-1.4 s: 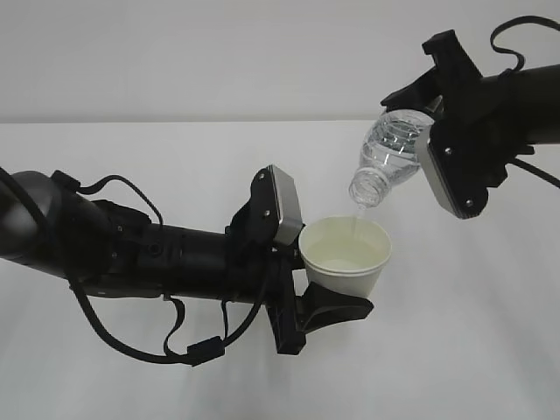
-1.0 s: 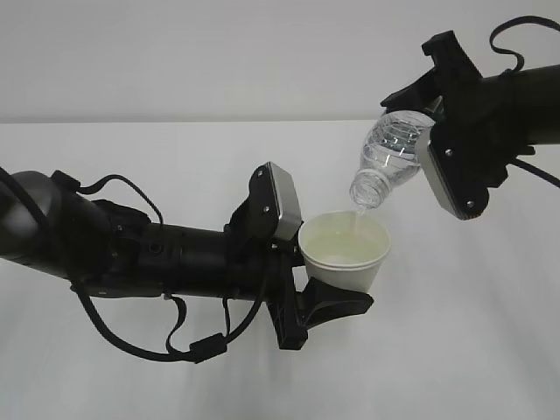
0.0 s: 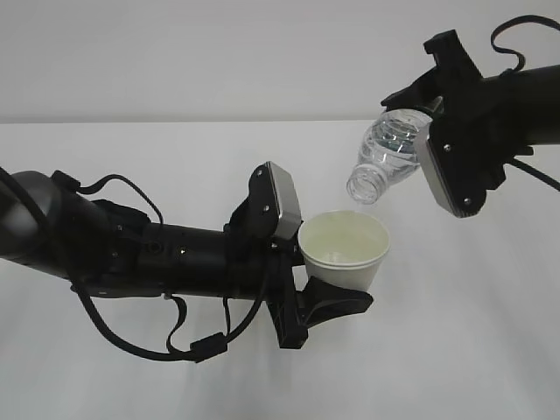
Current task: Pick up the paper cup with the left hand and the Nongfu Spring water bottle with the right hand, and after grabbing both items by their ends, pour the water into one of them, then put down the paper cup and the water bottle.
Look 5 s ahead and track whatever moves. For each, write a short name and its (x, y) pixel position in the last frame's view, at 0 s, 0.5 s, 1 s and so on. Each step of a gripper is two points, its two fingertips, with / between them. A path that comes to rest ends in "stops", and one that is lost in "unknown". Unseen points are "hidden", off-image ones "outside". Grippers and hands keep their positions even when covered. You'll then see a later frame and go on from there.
clear water bottle with green label: (406, 136) (403, 133) (402, 121) (404, 100) (407, 74) (410, 58) (412, 57) (420, 51) (441, 77) (473, 101) (528, 118)
robot's right gripper: (403, 144)/(387, 108) (398, 145)/(384, 107) (396, 146)/(386, 106) (391, 130)/(393, 87) (393, 110)/(405, 67) (393, 99)/(411, 59) (394, 98)/(416, 61) (395, 90)/(421, 58) (417, 119)/(447, 96) (437, 139)/(470, 121) (490, 145)/(531, 136)

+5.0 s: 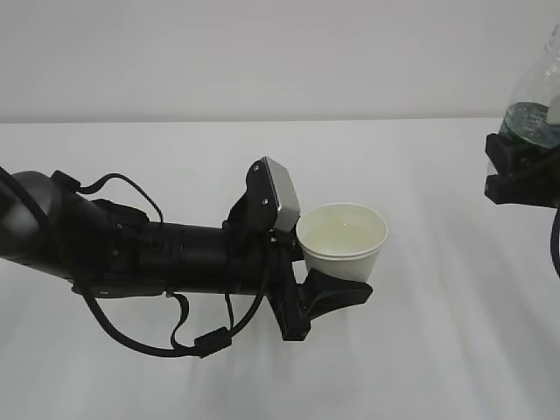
white paper cup: (340, 251) (330, 219) (295, 193) (250, 172) (203, 154) (161, 141) (126, 134) (108, 143) (97, 156) (91, 166) (85, 176)
robot's left gripper: (352, 255)/(367, 289) (341, 225)/(362, 252) (307, 200)/(329, 222) (260, 178)/(281, 194) (218, 162)/(239, 175) (175, 150)/(197, 160) (135, 141)/(159, 148) (111, 140)/(137, 145) (106, 168)/(131, 171) (94, 179)/(121, 180) (89, 185)/(116, 185)

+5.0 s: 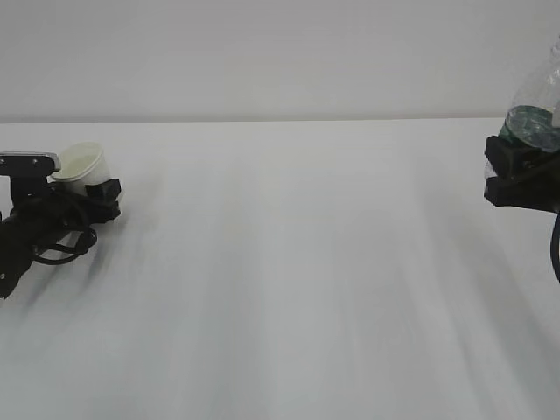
clear water bottle with green label: (530, 124) (530, 124) (530, 124) (530, 124) (530, 123) (530, 123) (529, 123) (531, 137) (521, 146) (504, 151) (481, 156)
robot's left gripper: (89, 185)/(116, 185) (88, 185)/(123, 186) (87, 186)/(123, 188) (77, 186)/(114, 187) (61, 190)/(101, 191) (41, 192)/(83, 194) (18, 172)/(63, 173) (14, 167)/(60, 169) stops
robot's right gripper: (492, 148)/(531, 140) (492, 148)/(531, 140) (492, 148)/(531, 140) (492, 148)/(530, 140) (492, 145)/(530, 139) (490, 146)/(528, 139) (490, 145)/(528, 140) (496, 156)/(534, 153) (486, 171)/(522, 169) (469, 172)/(504, 169) (451, 177)/(483, 173)

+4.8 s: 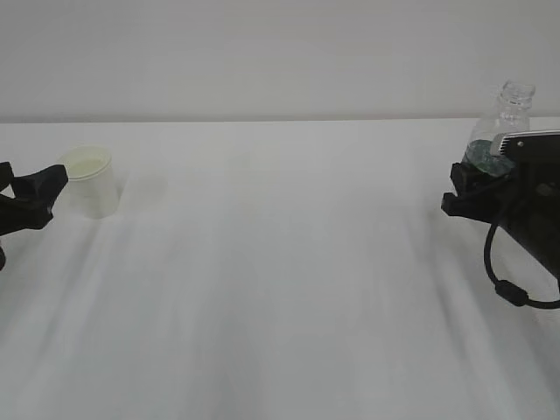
clear water bottle with green label: (488, 154) (471, 158) (459, 164) (453, 165) (450, 165) stops
robot's left gripper: (16, 168)/(60, 170) (16, 168)/(60, 170) (16, 168)/(60, 170) (17, 168)/(59, 170) (17, 168)/(59, 170) (17, 167)/(58, 169) (17, 166)/(58, 168) (17, 165)/(58, 167) (16, 162)/(57, 164) (3, 143)/(46, 145) outside/(8, 102)
robot's right gripper: (457, 174)/(490, 171) (443, 177)/(475, 173) (432, 180)/(462, 176) (428, 179)/(457, 175) (423, 181)/(454, 176) (417, 180)/(455, 173) (416, 180)/(456, 173) (422, 184)/(463, 177) (430, 196)/(472, 189) (446, 193)/(491, 185) (464, 182)/(513, 176)

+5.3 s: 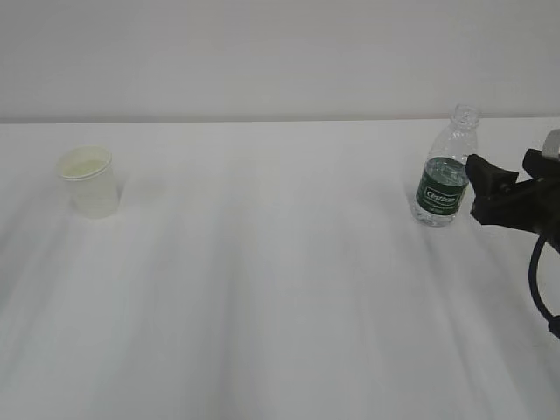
robot's right gripper: (472, 164)/(523, 158) (493, 144)/(548, 137) (522, 122)/outside outside outside outside outside outside outside outside outside

